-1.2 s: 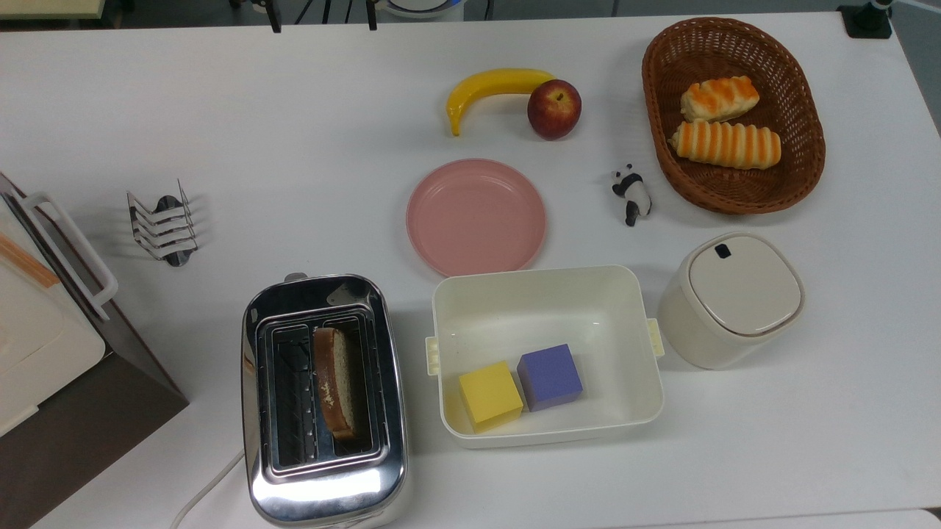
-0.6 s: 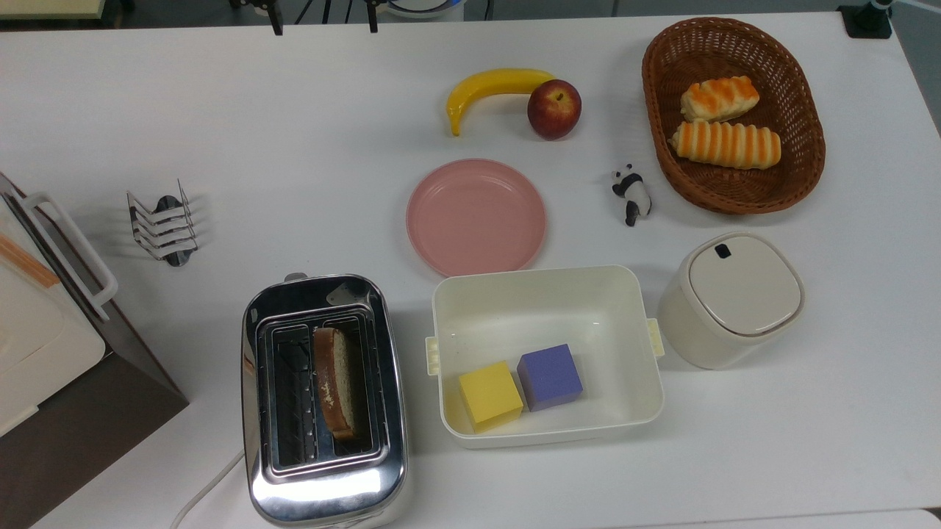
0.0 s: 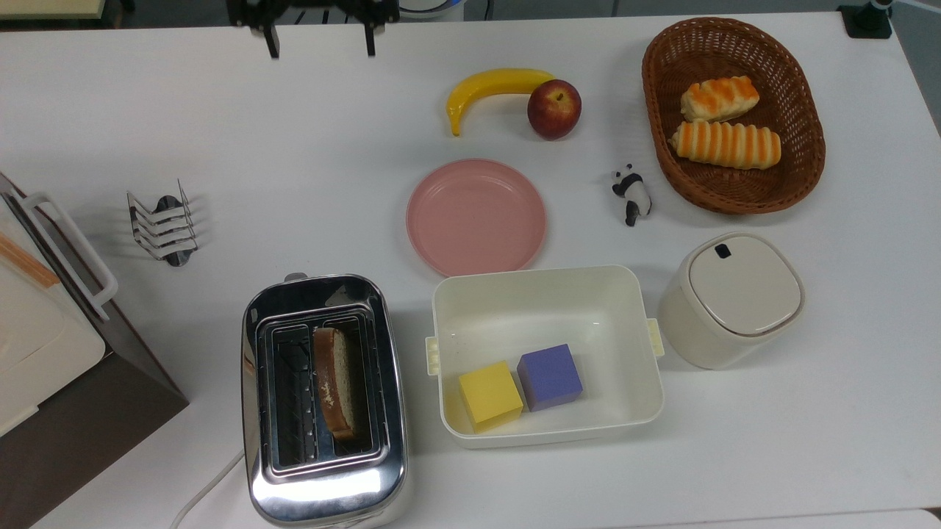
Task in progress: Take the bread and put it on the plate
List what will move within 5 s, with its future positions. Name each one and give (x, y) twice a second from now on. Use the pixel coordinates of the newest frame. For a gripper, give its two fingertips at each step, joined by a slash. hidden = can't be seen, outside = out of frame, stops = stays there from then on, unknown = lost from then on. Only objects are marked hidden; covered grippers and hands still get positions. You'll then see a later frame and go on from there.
slice of brown bread: (335, 382) (335, 382) (335, 382) (335, 382) (334, 384) (326, 385) (317, 331) (330, 254) (391, 180) (455, 147) (493, 163)
gripper: (280, 55)/(367, 54) (272, 161)/(360, 159) (266, 251)/(354, 250) (273, 319)/(357, 318) (311, 349)/(339, 348) (316, 349)/(327, 349) (296, 288)/(307, 288) (306, 200)/(317, 200) (376, 146)/(386, 144) (445, 110)/(452, 106) (480, 147)/(489, 139)

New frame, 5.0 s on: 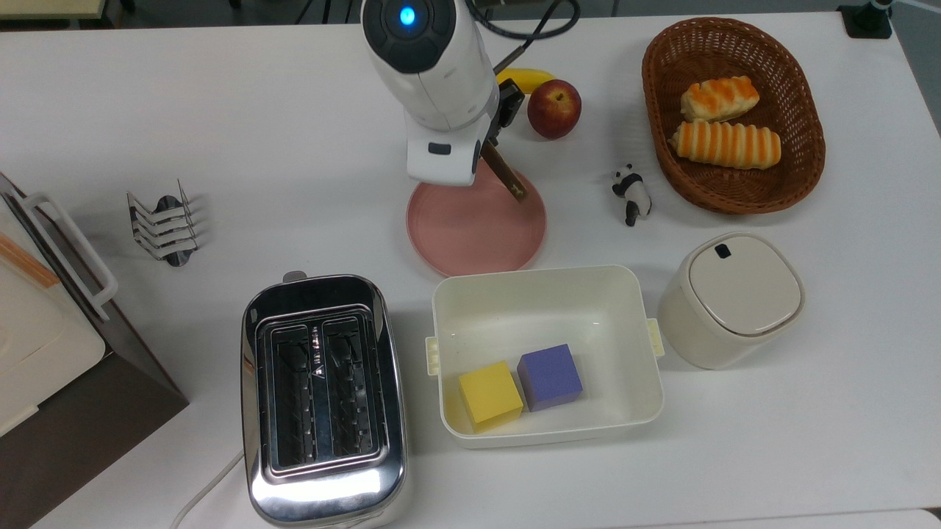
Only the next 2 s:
slice of brown bread: (497, 165) (468, 219) (459, 231) stops
gripper: (479, 150)/(491, 140) (433, 168)/(489, 127) (377, 167)/(440, 138) (338, 146)/(416, 142) (292, 79)/(377, 91)

